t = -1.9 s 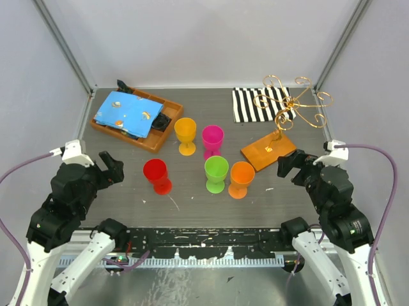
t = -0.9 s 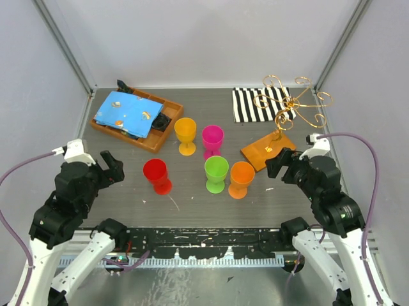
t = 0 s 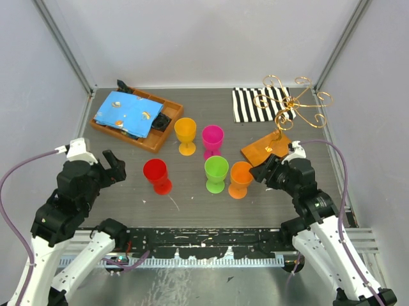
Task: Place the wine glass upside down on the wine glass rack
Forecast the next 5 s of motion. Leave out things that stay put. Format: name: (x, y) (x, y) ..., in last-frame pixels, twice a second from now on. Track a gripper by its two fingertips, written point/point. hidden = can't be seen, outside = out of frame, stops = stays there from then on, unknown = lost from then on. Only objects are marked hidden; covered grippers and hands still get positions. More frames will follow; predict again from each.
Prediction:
orange wine glass: (241, 179) (241, 179) (241, 179) (241, 179) (241, 179) (241, 179) (243, 180) (243, 180) (247, 176) (262, 168) (268, 159)
robot's left gripper: (99, 167)/(123, 161) (100, 167)/(124, 161) (100, 167)/(124, 160) (100, 167)/(124, 160) (100, 167)/(124, 160) (101, 167)/(125, 160) (102, 166)/(126, 160) (102, 166)/(126, 160) (102, 167)/(126, 160) (120, 150)/(143, 152) (174, 151)/(193, 162)
robot's right gripper: (251, 170)/(263, 175) (252, 172)/(262, 175) (250, 171)/(264, 173) (251, 173)/(263, 174) (251, 174)/(260, 176) (251, 172)/(259, 173) (250, 173)/(256, 173) (256, 173)/(258, 173) (262, 171)/(263, 172) (278, 163)/(279, 164) (289, 155)/(290, 155)

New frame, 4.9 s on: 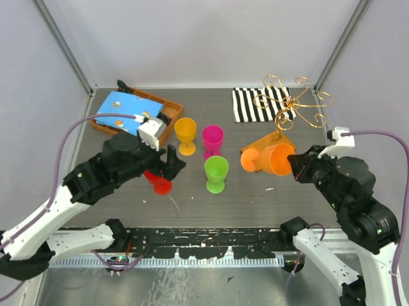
orange wine glass: (269, 159) (261, 154) (255, 151) (253, 150) (248, 148) (236, 149) (214, 159) (201, 174) (199, 180) (197, 175) (193, 172)
robot's left gripper: (167, 151)/(185, 162) (204, 143)/(221, 150) (220, 141)/(229, 143) (226, 143)/(226, 143) (226, 142)/(226, 142) (202, 132)/(202, 132) (186, 138)/(186, 138) (185, 145)/(185, 145) (192, 156)/(192, 156) (185, 143)/(185, 143) (177, 145)/(177, 145)
robot's right gripper: (289, 155)/(290, 155) (282, 146)/(283, 146) (278, 145)/(279, 145) (277, 144)/(278, 144) (272, 146)/(280, 145) (285, 159)/(295, 158) (288, 159)/(299, 157) (257, 152)/(268, 147) (244, 141)/(252, 136) (220, 146)/(227, 139) (190, 158)/(196, 149)

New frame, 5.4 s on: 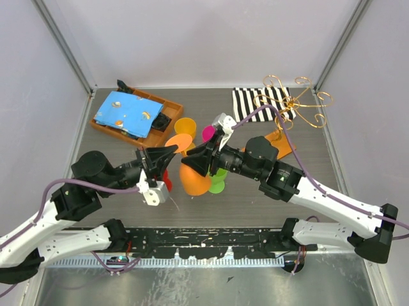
orange wine glass: (190, 169) (189, 169) (188, 170) (188, 170) (191, 169) (194, 168) (194, 169) (196, 170) (223, 163) (269, 166) (281, 168)
robot's left gripper: (179, 148)/(179, 148) (179, 148)/(179, 148) (179, 149)/(179, 149) (178, 148)/(178, 149) (178, 145)/(179, 149) (179, 146)/(179, 146) (179, 147)/(179, 147) (177, 143)/(181, 150) (171, 133)/(182, 156) (158, 137)/(174, 165) (160, 144)/(176, 171)
robot's right gripper: (182, 159)/(187, 152) (182, 157)/(184, 153) (181, 157)/(184, 154) (182, 155)/(184, 153) (181, 156)/(183, 153) (184, 154)/(186, 152) (178, 160)/(185, 151) (182, 153)/(183, 152) (207, 144)/(209, 143) (270, 144)/(272, 143) (282, 153)/(284, 152)

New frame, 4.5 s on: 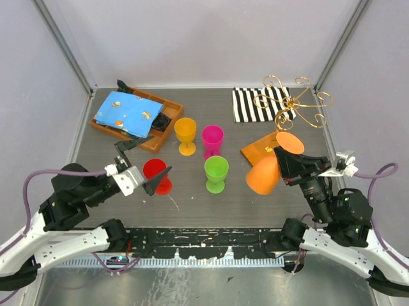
orange wine glass: (272, 166) (282, 168) (287, 167) (278, 163) (287, 161) (320, 158) (343, 156) (350, 158) (351, 160) (354, 162) (354, 164)
robot's left gripper: (156, 138)/(173, 166) (162, 146)/(177, 172) (164, 147)/(179, 173) (165, 147)/(179, 172) (172, 144)/(188, 167) (212, 140)/(227, 160) (240, 134)/(256, 149) (256, 120)/(271, 137) (246, 99)/(254, 116) (258, 99)/(261, 116) (268, 98)/(270, 113)
robot's right gripper: (274, 146)/(276, 145) (287, 153)/(289, 152) (286, 153)/(289, 153) (273, 149)/(276, 149) (278, 144)/(281, 143) (328, 136)/(330, 135) (350, 129)/(352, 128) (359, 132)/(361, 131) (359, 134)/(361, 133) (363, 137)/(365, 136) (362, 138)/(364, 137)

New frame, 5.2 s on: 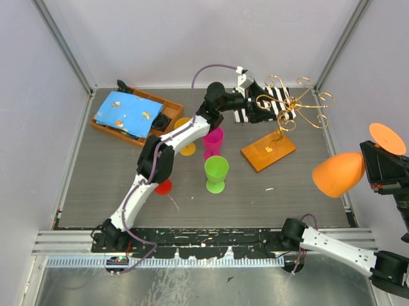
orange wine glass: (353, 164) (355, 166) (356, 167) (355, 168) (355, 168) (354, 168) (348, 168) (345, 168) stops
robot's left gripper: (274, 99)/(276, 114) (276, 100)/(278, 115) (276, 101)/(278, 116) (268, 109)/(270, 122) (259, 91)/(261, 107) (244, 94)/(250, 108) (229, 90)/(239, 91) (241, 113)/(250, 107) (254, 105)/(258, 99) (263, 100)/(265, 97) (263, 98)/(264, 98)
robot's right gripper: (360, 139)/(362, 138) (364, 141)/(366, 140) (364, 141)/(366, 140) (363, 142)/(365, 141) (363, 142)/(365, 141) (362, 142)/(364, 141) (357, 142)/(359, 141) (352, 142)/(354, 141) stops

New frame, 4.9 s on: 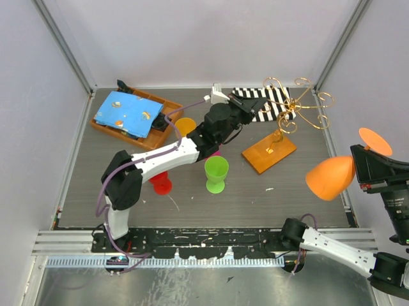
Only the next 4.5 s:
orange wine glass: (343, 168) (340, 168) (336, 168) (331, 168) (331, 167) (327, 166) (318, 162) (289, 150) (264, 137) (261, 125)
gold wire rack with wooden base: (284, 128) (270, 117) (252, 106) (238, 101) (229, 100) (221, 100) stops
robot's left gripper: (264, 99)/(265, 98) (250, 88)/(251, 87) (224, 74)/(225, 73) (212, 68)/(212, 67) (203, 69)/(203, 68) (188, 70)/(191, 62) (181, 70)/(185, 53) (158, 64)/(166, 51) (149, 99)/(162, 89) (130, 115)/(150, 108)
robot's right gripper: (351, 143)/(353, 142) (348, 143)/(350, 142) (343, 143)/(345, 143) (335, 143)/(337, 142) (338, 143)/(340, 142) (332, 142)/(334, 142) (322, 138)/(324, 138) (253, 145)/(255, 144) (265, 118)/(267, 117) (265, 110)/(267, 109)

